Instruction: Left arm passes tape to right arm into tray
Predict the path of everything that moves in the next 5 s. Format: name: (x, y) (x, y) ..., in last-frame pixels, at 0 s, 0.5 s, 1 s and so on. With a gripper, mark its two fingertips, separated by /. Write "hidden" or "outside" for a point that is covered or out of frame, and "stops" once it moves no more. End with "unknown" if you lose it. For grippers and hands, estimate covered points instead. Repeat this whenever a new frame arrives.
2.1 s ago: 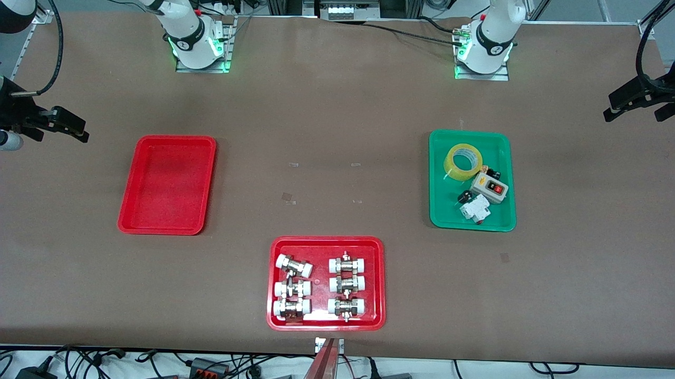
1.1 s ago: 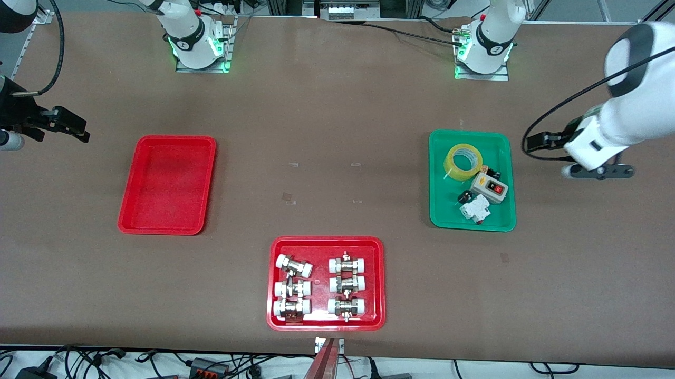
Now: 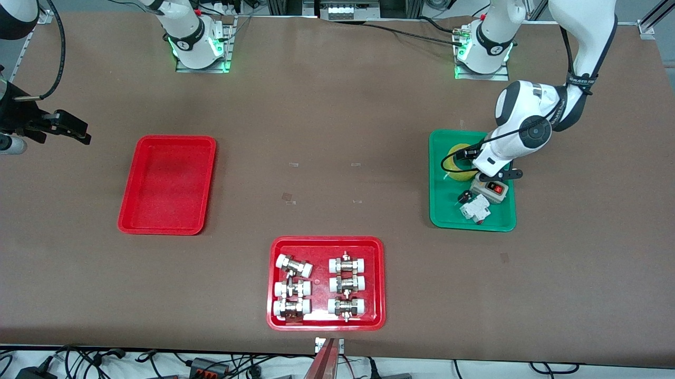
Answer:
yellow tape roll: (463, 162) (461, 158) (463, 157) (434, 148) (381, 136) (313, 125) (287, 118) stops
robot's left gripper: (461, 157)/(487, 154) (467, 156)/(478, 154) (474, 155)/(480, 154) (461, 150)/(468, 149) (396, 133)/(403, 132) (318, 121)/(326, 120) (300, 116)/(307, 116) stops
robot's right gripper: (45, 139)/(86, 141) (47, 140)/(88, 141) (47, 140)/(88, 141) (47, 140)/(88, 141) (48, 140)/(89, 141) (81, 147)/(118, 146) (115, 154)/(150, 147) (173, 148)/(199, 133) (229, 133)/(253, 106) (250, 132)/(272, 104) (258, 135)/(280, 109)

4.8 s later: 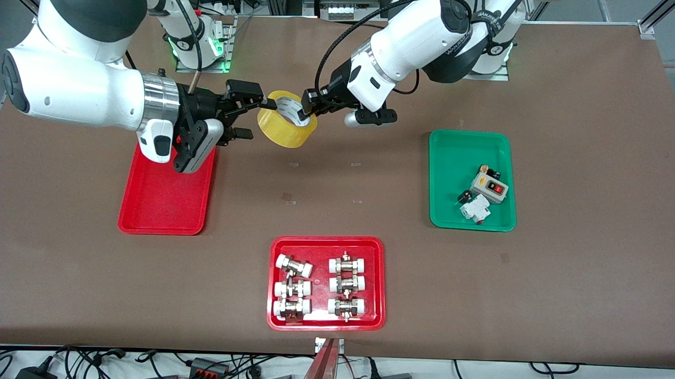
yellow tape roll: (287, 118) (287, 118) (286, 119) (286, 121) (279, 127) (249, 149) (214, 167) (172, 180) (165, 185) (170, 189) (171, 190)
robot's left gripper: (300, 117)/(307, 117) (300, 117)/(307, 117) (300, 118)/(307, 117) (298, 117)/(308, 117) (292, 115)/(320, 114) (350, 139)/(380, 133) (415, 166)/(447, 155) (462, 165)/(496, 154) (529, 147)/(568, 140) (584, 127)/(628, 125) (594, 123)/(637, 122)
robot's right gripper: (252, 134)/(274, 107) (265, 139)/(287, 113) (276, 131)/(289, 117) (276, 132)/(288, 118) (273, 134)/(286, 121) (251, 150)/(264, 139) (189, 185)/(197, 181) (155, 190)/(161, 188) (155, 190)/(158, 188) (164, 195)/(167, 192) (165, 196)/(168, 193)

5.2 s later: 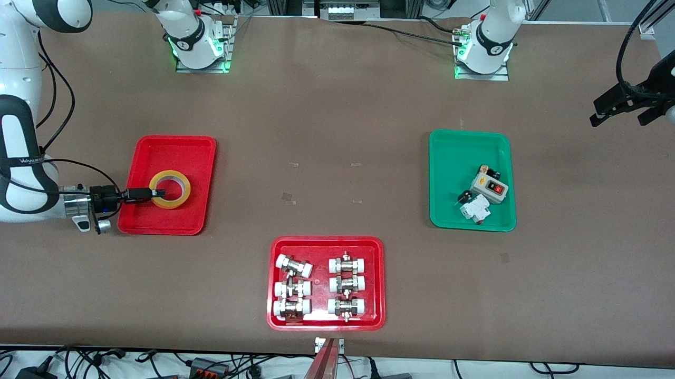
robot's right gripper: (163, 194)/(165, 192) (157, 193)/(162, 188) (144, 199)/(154, 191) (120, 202)/(137, 192) (98, 202)/(128, 199) (57, 185)/(94, 184) (25, 180)/(67, 182) (13, 174)/(59, 177) (35, 155)/(77, 157) (42, 149)/(83, 151) (42, 148)/(83, 151)

